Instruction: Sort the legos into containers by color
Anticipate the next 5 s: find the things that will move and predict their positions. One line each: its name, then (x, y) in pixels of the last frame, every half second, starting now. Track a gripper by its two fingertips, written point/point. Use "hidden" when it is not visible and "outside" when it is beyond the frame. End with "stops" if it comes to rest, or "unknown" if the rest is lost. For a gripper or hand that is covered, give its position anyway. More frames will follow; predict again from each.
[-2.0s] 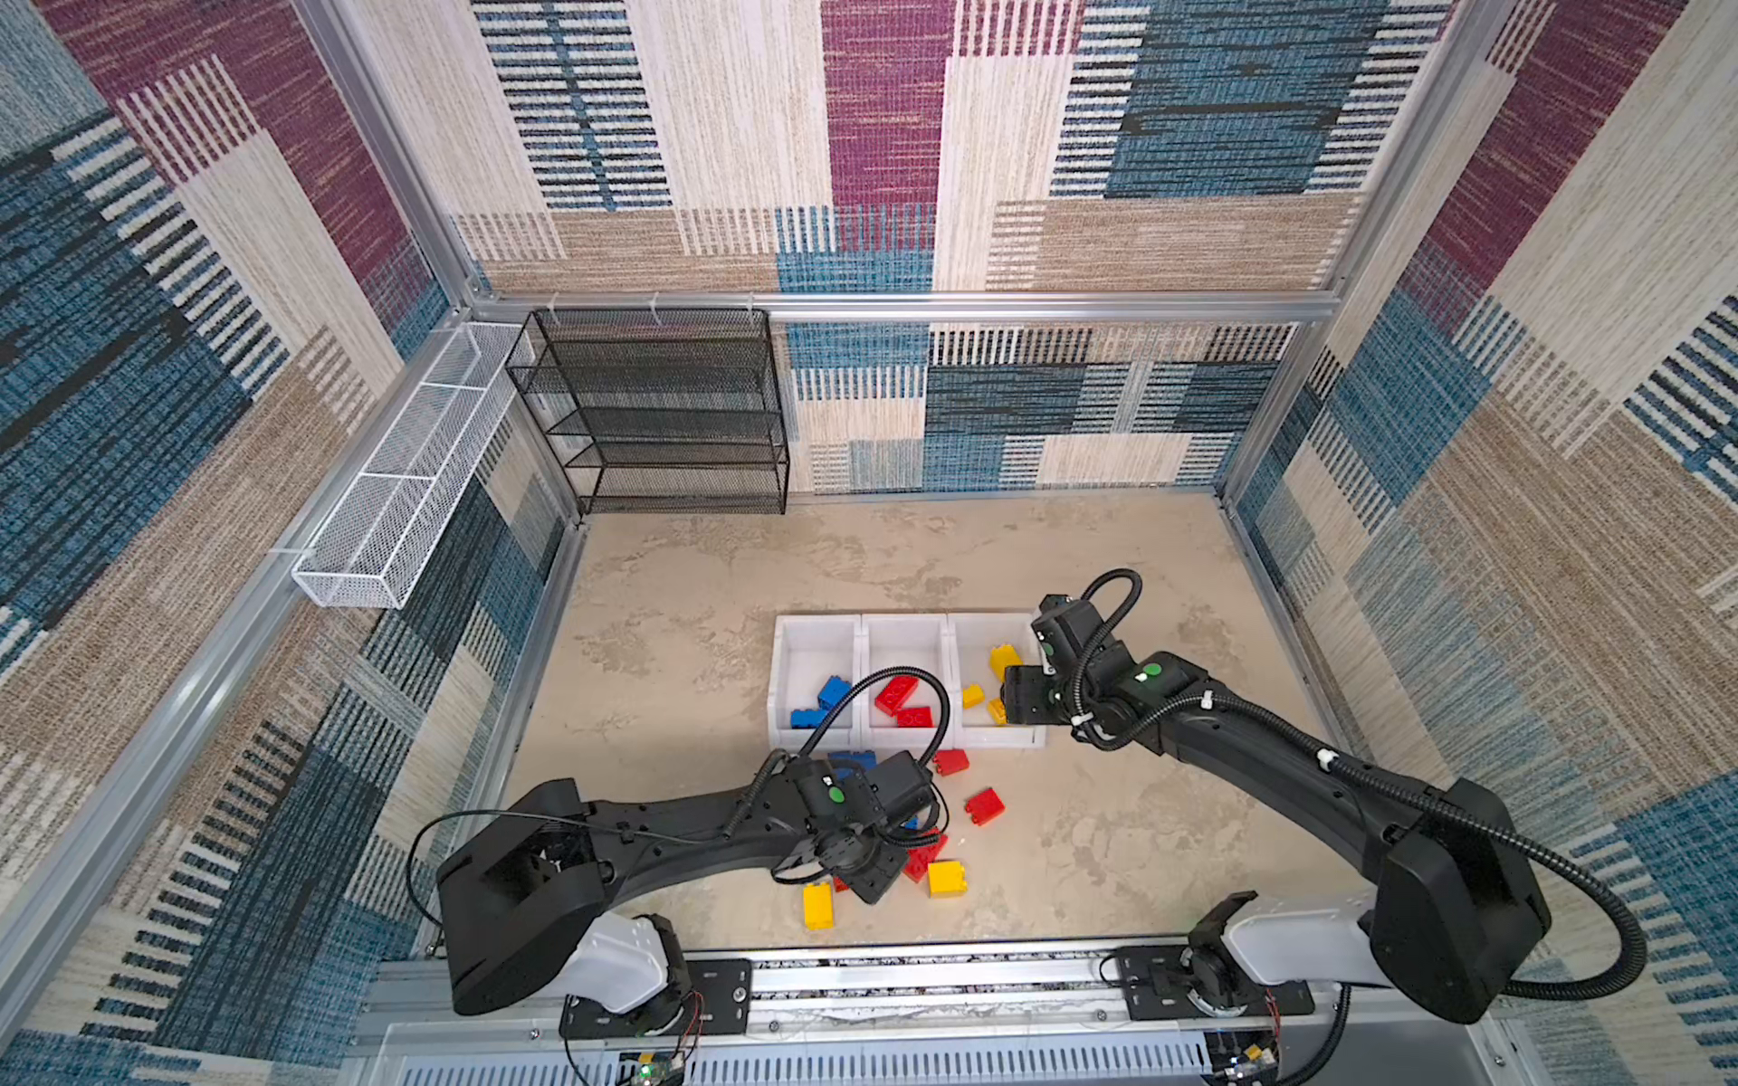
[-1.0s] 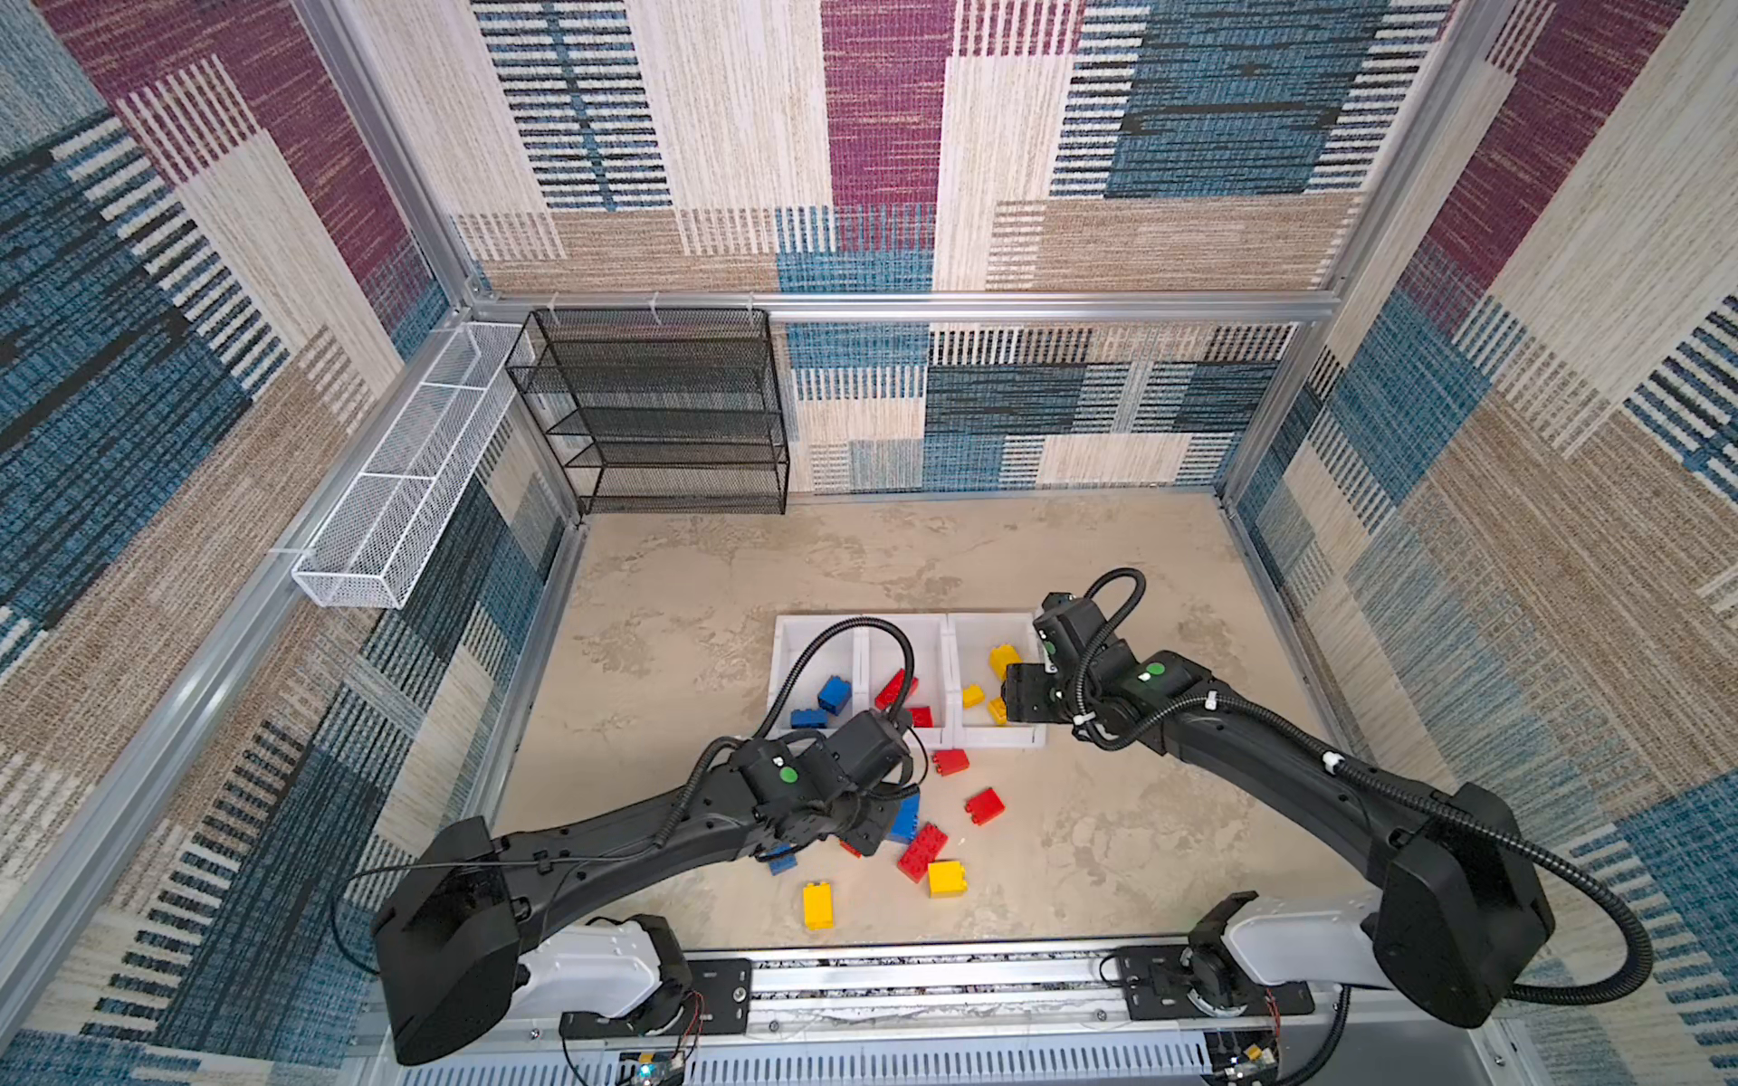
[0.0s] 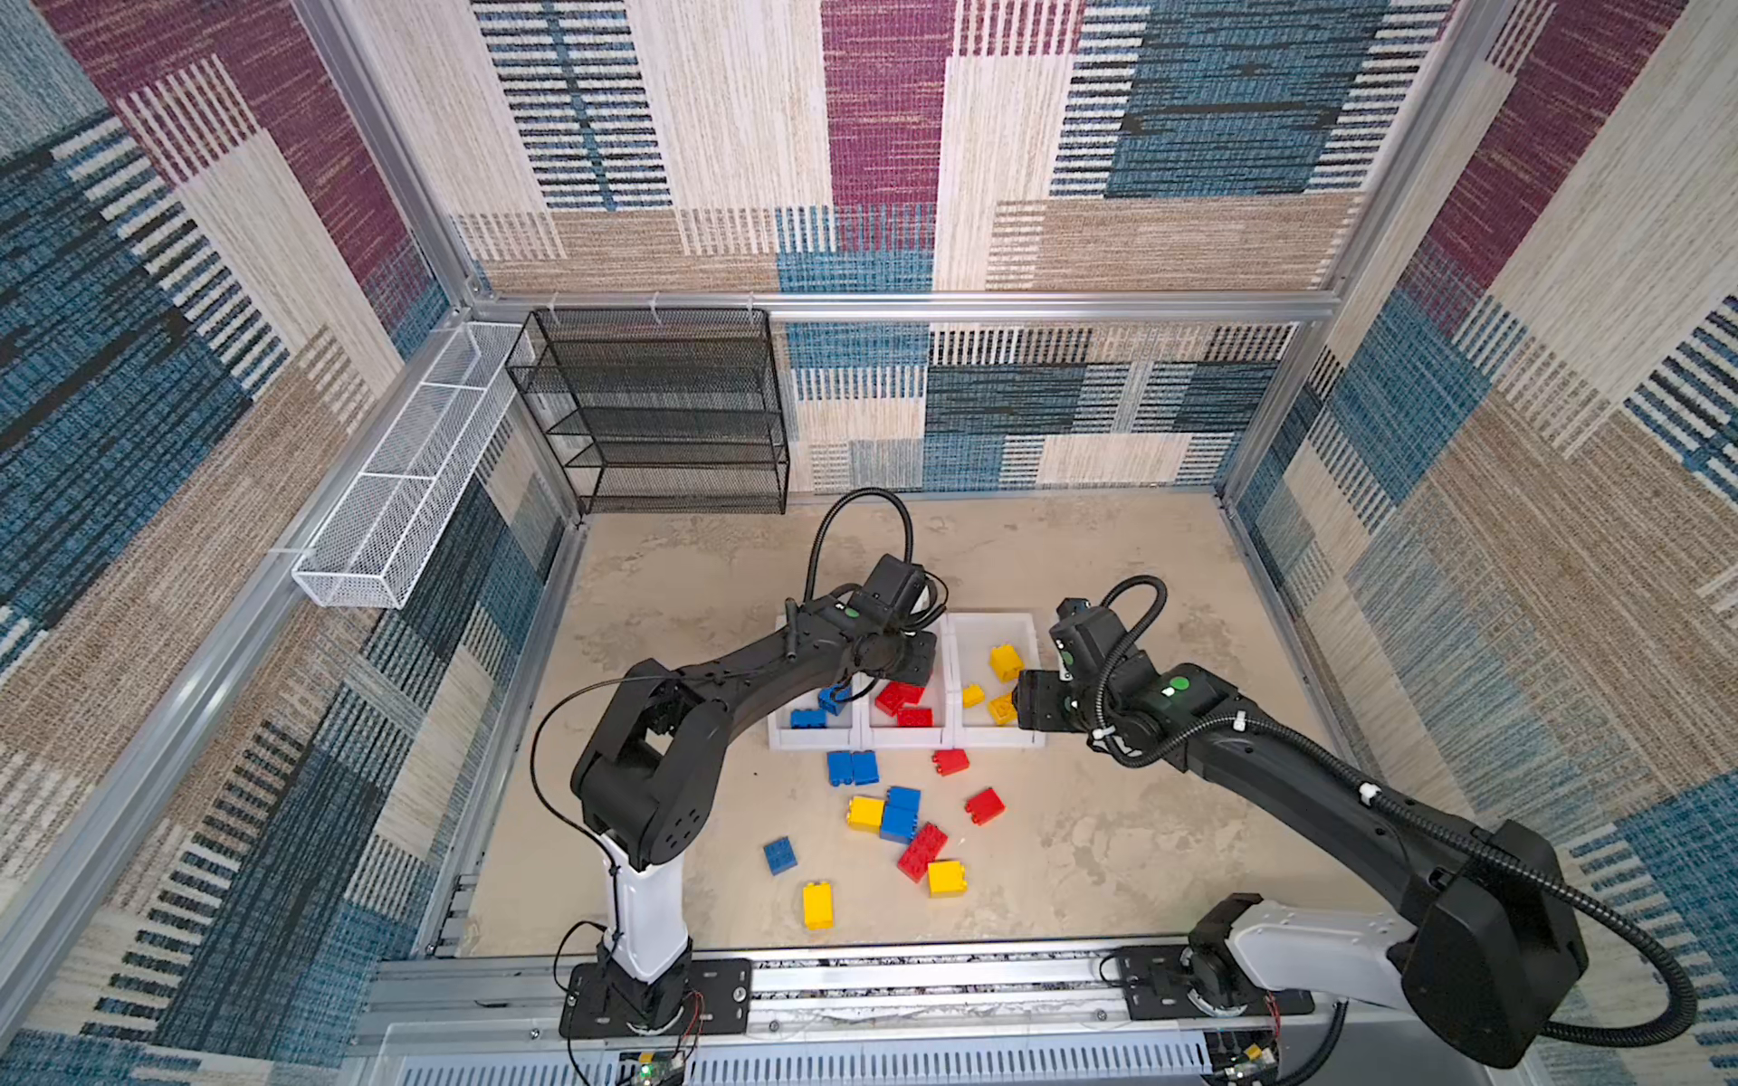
yellow lego brick: (864, 812) (864, 812) (864, 812) (864, 812) hidden hidden hidden hidden (991, 681) (987, 671) (986, 668)
robot's left gripper: (907, 659)/(933, 664) (873, 669)/(906, 673) (783, 728)/(822, 726) (746, 758)/(787, 750) (718, 786)/(760, 773) (711, 795)/(753, 780) (711, 796)/(753, 781) (715, 798)/(756, 783) (723, 803)/(764, 788) (726, 808)/(768, 793) (740, 832)/(786, 816)
robot's right gripper: (1014, 698)/(1067, 700) (1012, 701)/(1066, 702) (1002, 714)/(1053, 712) (903, 774)/(947, 748) (844, 819)/(876, 781) (849, 825)/(870, 797) (851, 817)/(865, 797) (934, 660)/(954, 650) (991, 650)/(1015, 645) (977, 639)/(1018, 633) (987, 656)/(1030, 651)

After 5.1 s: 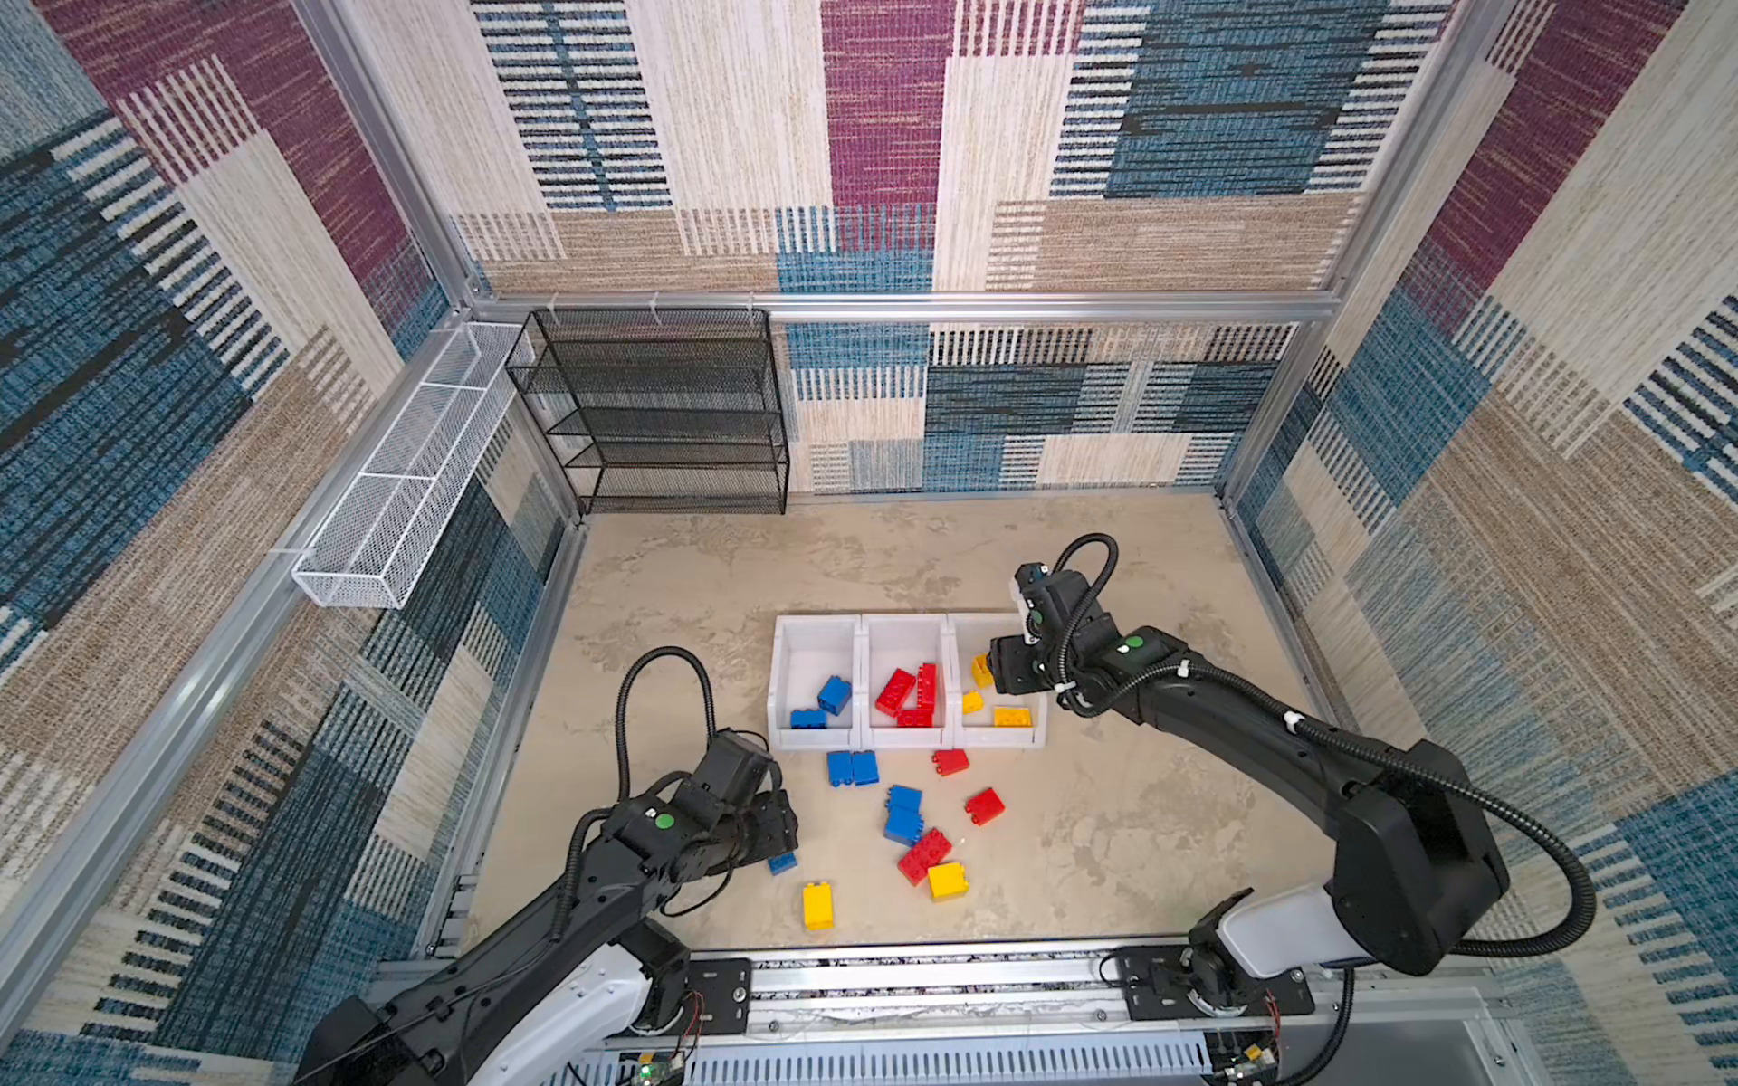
small blue lego brick: (779, 855) hidden (796, 858) hidden (820, 679) hidden (804, 662) stops
red lego brick: (983, 806) (983, 806) (983, 806) (983, 806) (983, 806) (983, 806) (983, 806) hidden hidden hidden (891, 706)
robot's left gripper: (748, 838)/(795, 823) (778, 846)/(814, 839) (796, 822)/(818, 818) (806, 687)/(828, 683) (805, 654)/(838, 652) (783, 661)/(822, 658) (752, 712)/(794, 705) (739, 750)/(780, 738) (736, 760)/(776, 747) (736, 762)/(776, 749) (734, 775)/(774, 762)
robot's right gripper: (989, 661)/(1032, 656) (994, 669)/(1038, 664) (1000, 675)/(1044, 671) (1007, 672)/(1051, 669) (1014, 681)/(1059, 678) (1014, 681)/(1060, 678) (1009, 714)/(1054, 709) (972, 805)/(1016, 788) (963, 817)/(1002, 798) (963, 810)/(990, 796) (892, 702)/(919, 689)

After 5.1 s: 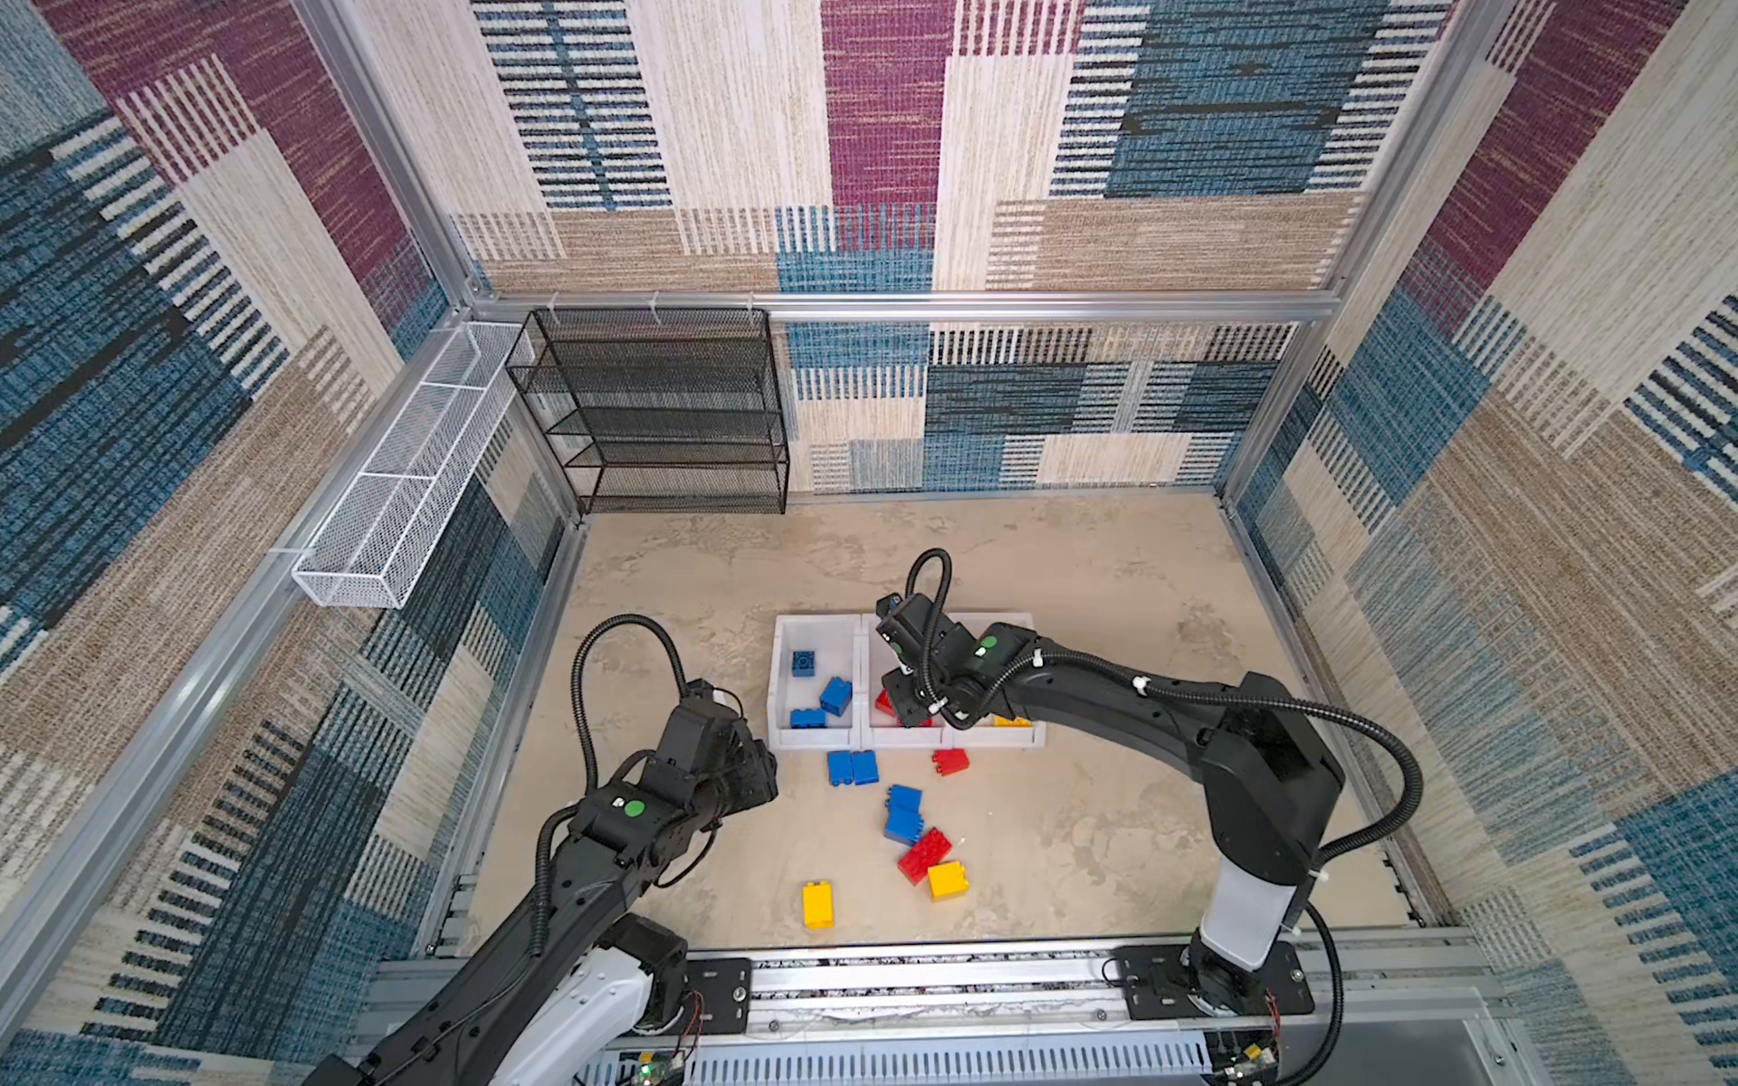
yellow lego brick: (817, 904) (817, 904) (817, 904) (817, 904) (816, 905) (815, 907) hidden hidden (977, 696) stops
robot's left gripper: (733, 775)/(774, 762) (735, 781)/(775, 768) (739, 783)/(779, 770) (782, 845)/(826, 841) (794, 891)/(839, 892) (815, 890)/(837, 890) (893, 753)/(914, 756) (983, 670)/(1002, 676) (966, 664)/(1003, 673) (920, 668)/(959, 675) (874, 718)/(914, 725)
robot's right gripper: (893, 697)/(919, 683) (891, 695)/(932, 674) (901, 692)/(944, 673) (915, 696)/(958, 678) (922, 704)/(965, 687) (924, 703)/(968, 686) (1008, 628)/(1057, 624) (1055, 658)/(1105, 660) (1059, 661)/(1110, 665) (1053, 670)/(1104, 673) (1043, 679)/(1093, 682)

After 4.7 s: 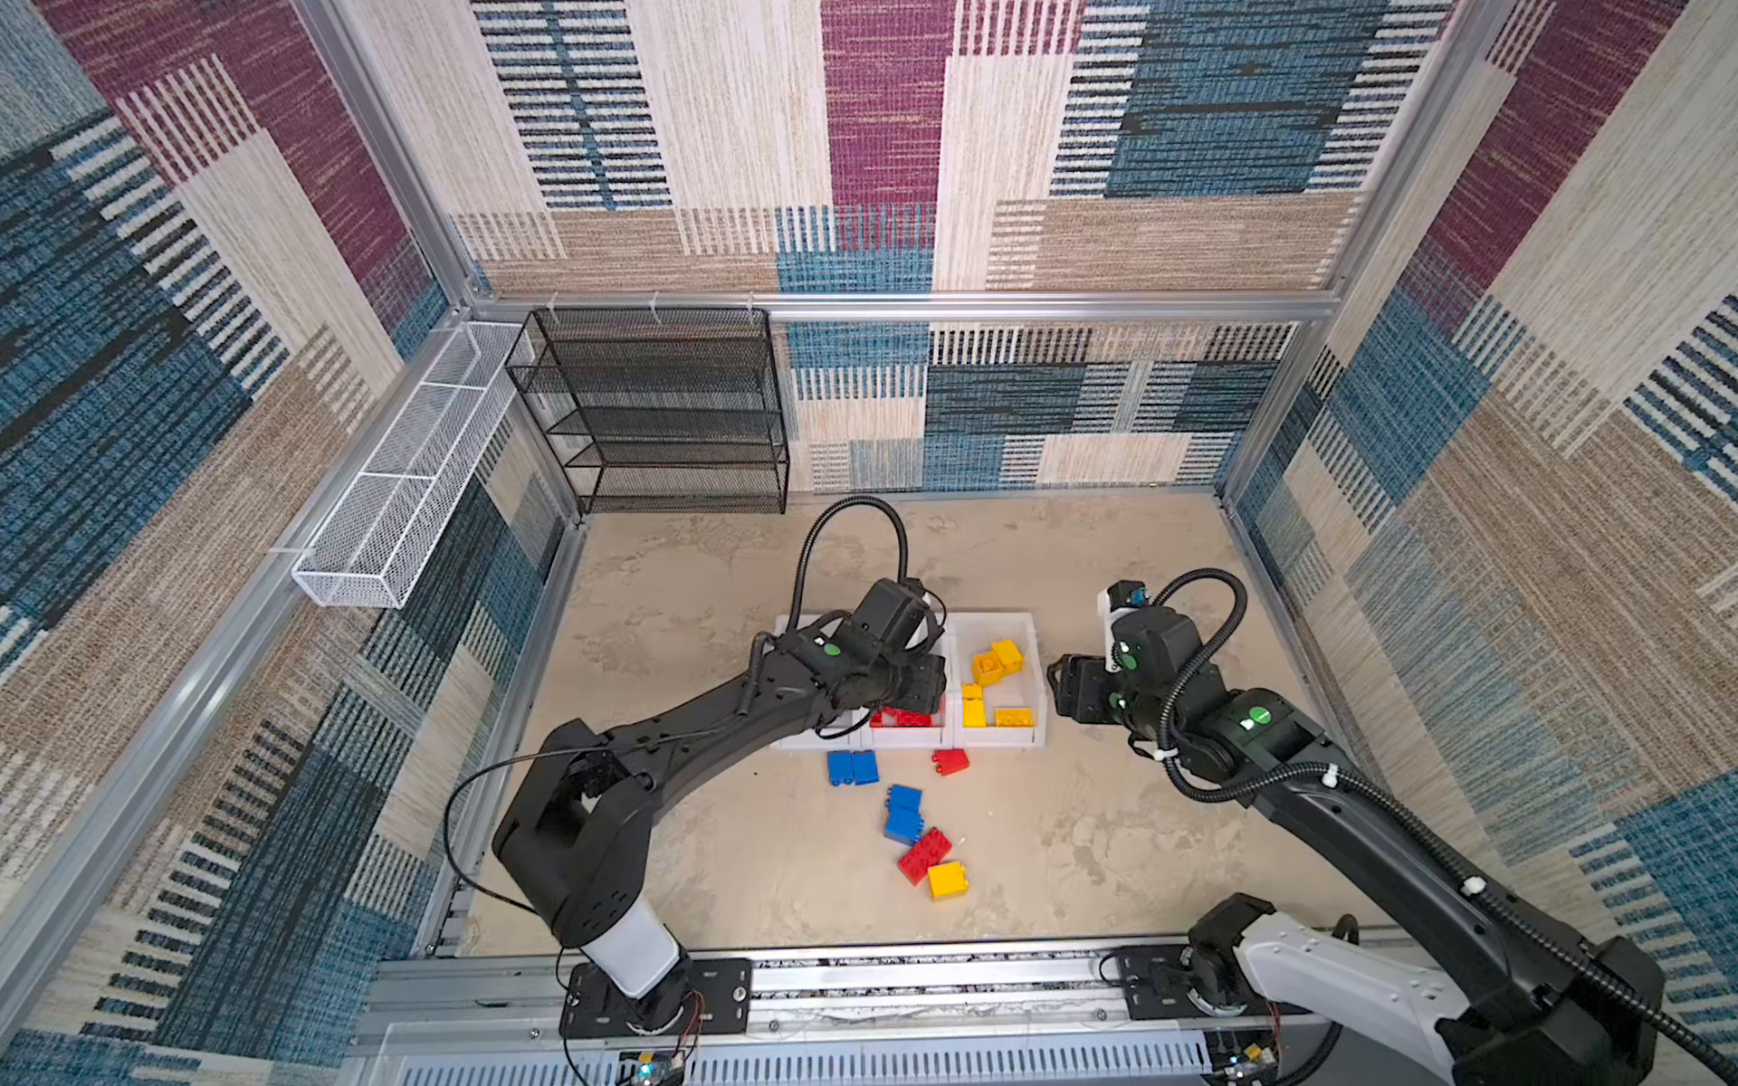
blue lego brick: (904, 828) (904, 828) (904, 828) hidden hidden hidden hidden hidden (807, 684) stops
robot's left gripper: (905, 678)/(944, 685) (858, 737)/(898, 745) (875, 791)/(918, 805) (882, 806)/(925, 823) (888, 819)/(918, 831) (853, 749)/(883, 755) (798, 684)/(828, 685) (789, 683)/(829, 685) (765, 731)/(807, 728) (753, 758)/(795, 751) (750, 766)/(792, 758)
robot's right gripper: (1049, 672)/(1099, 675) (1038, 684)/(1087, 686) (1031, 688)/(1080, 690) (1029, 693)/(1078, 694) (1028, 695)/(1077, 696) (1031, 695)/(1079, 697) (1031, 695)/(1077, 697) (1029, 697)/(1077, 698) (1003, 719)/(1048, 716) (934, 772)/(977, 755) (934, 769)/(975, 752)

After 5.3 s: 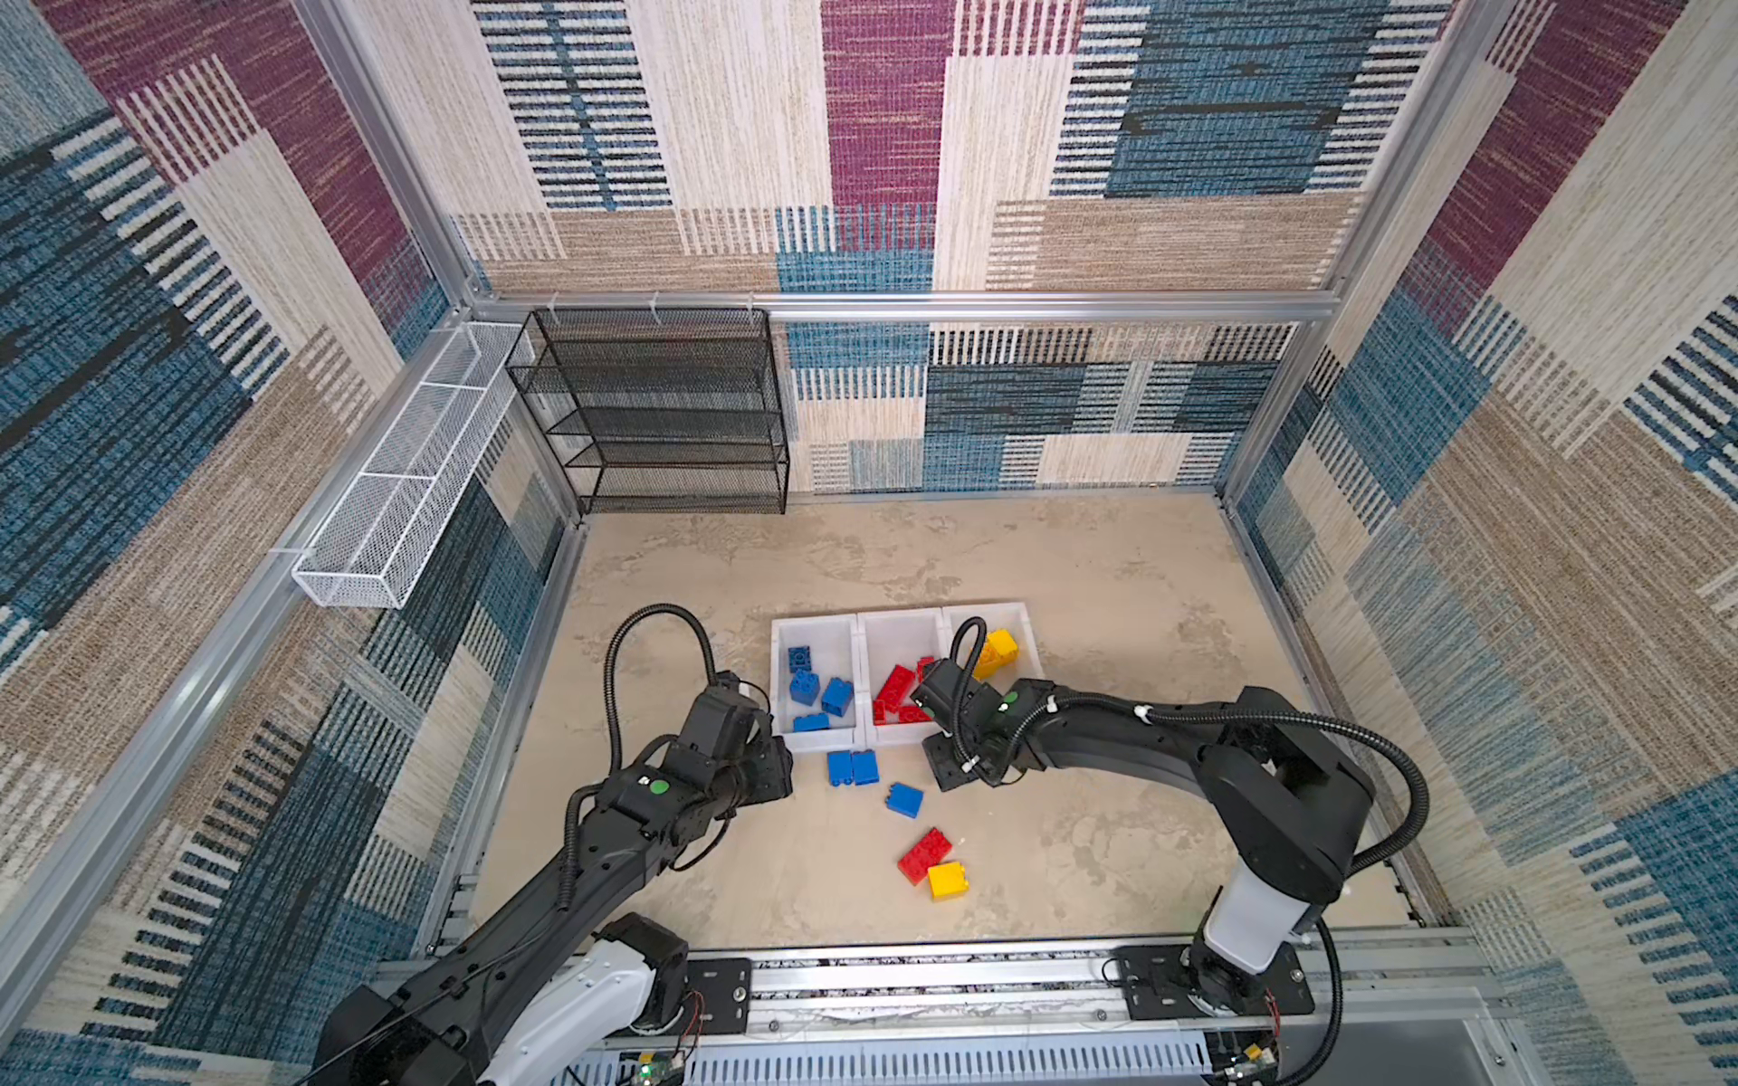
robot's left gripper: (748, 768)/(790, 759) (746, 773)/(788, 763) (744, 775)/(786, 766) (749, 788)/(790, 778) (764, 792)/(805, 784) (797, 782)/(841, 780) (816, 775)/(859, 775) (826, 769)/(851, 771) (829, 748)/(850, 749) (812, 682)/(832, 682) (811, 661)/(846, 662)
robot's right gripper: (937, 766)/(970, 753) (940, 756)/(967, 745) (915, 720)/(942, 709) (892, 685)/(935, 669) (915, 676)/(962, 662) (949, 681)/(998, 672) (965, 690)/(1015, 684) stops

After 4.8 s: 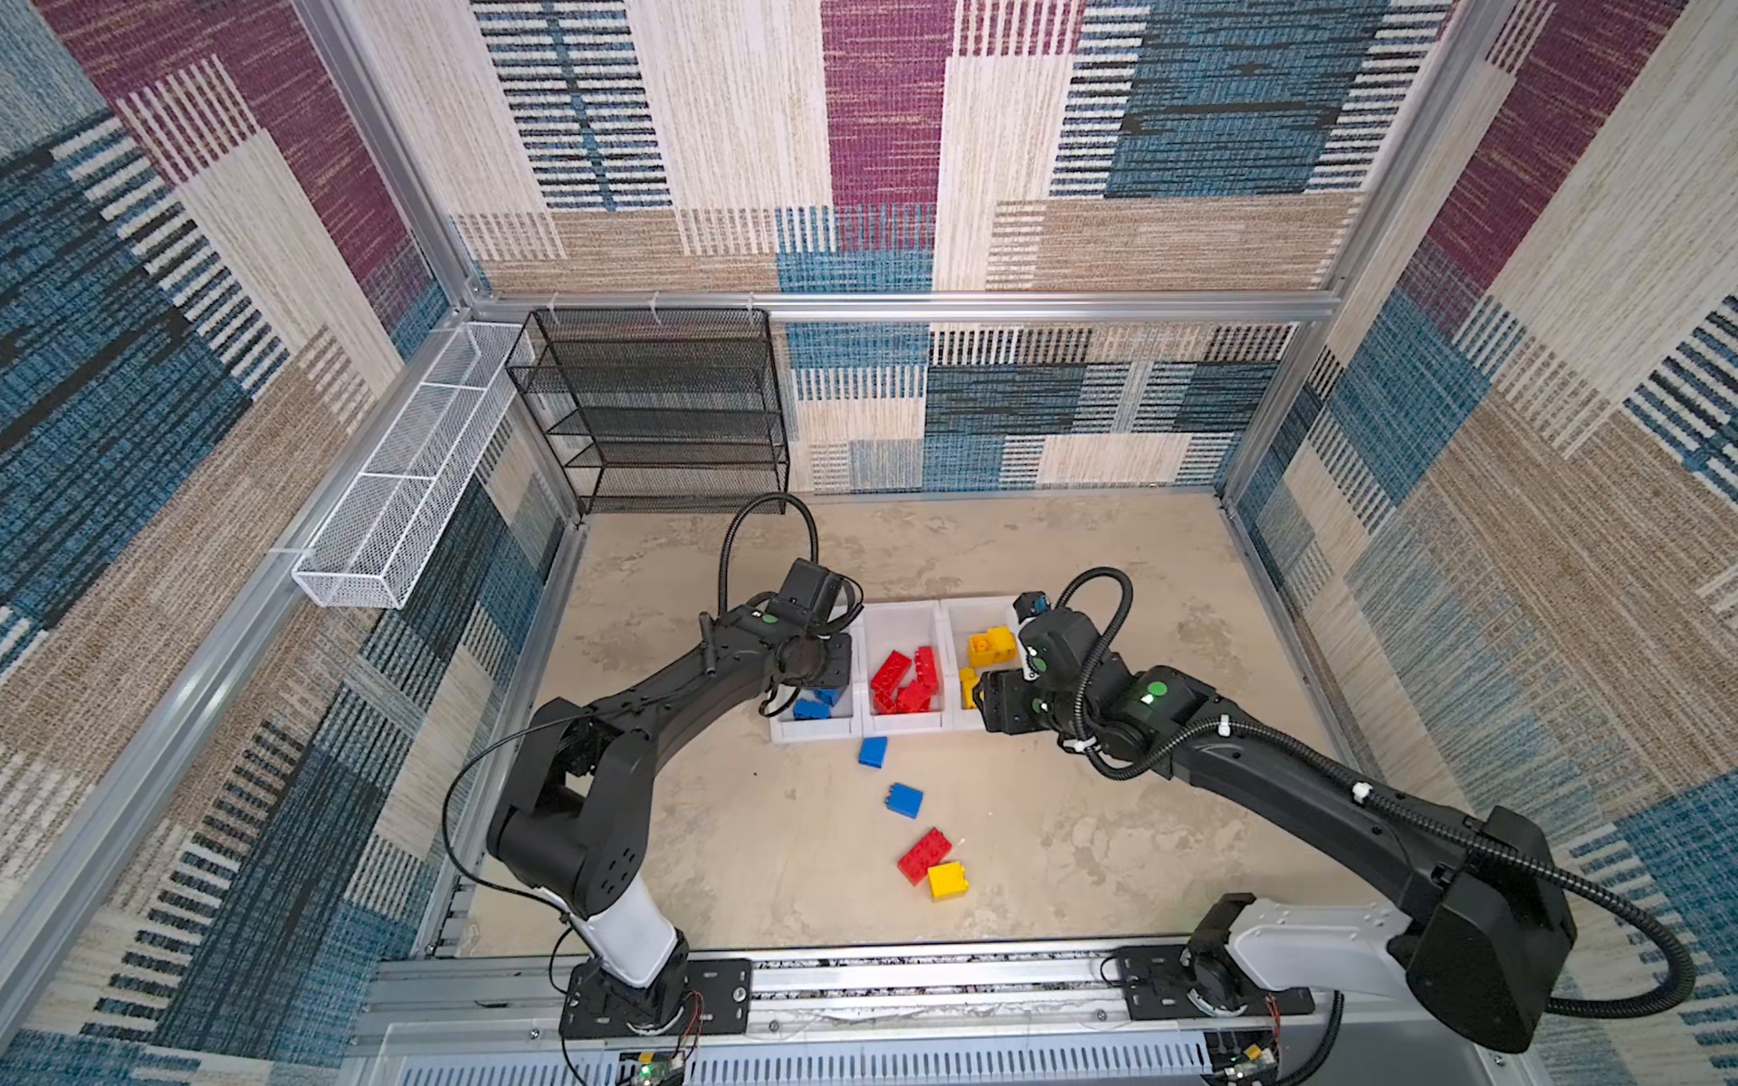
blue lego brick: (904, 798) (904, 798) (904, 798) (904, 798) (904, 798) hidden hidden hidden hidden (826, 649) (826, 649)
robot's left gripper: (819, 665)/(840, 665) (802, 660)/(839, 661) (783, 702)/(821, 702) (764, 742)/(804, 738) (751, 762)/(791, 754) (744, 771)/(784, 762) (739, 780)/(779, 770) (737, 784)/(777, 774) (740, 791)/(779, 780) (761, 795)/(799, 787) (837, 771)/(877, 775)
robot's right gripper: (974, 695)/(1024, 689) (976, 699)/(1026, 693) (973, 706)/(1021, 700) (937, 782)/(981, 764) (889, 816)/(924, 787) (894, 815)/(917, 792) (879, 787)/(896, 770) (820, 663)/(839, 650) (814, 659)/(854, 634) (846, 658)/(889, 636) (938, 679)/(987, 667)

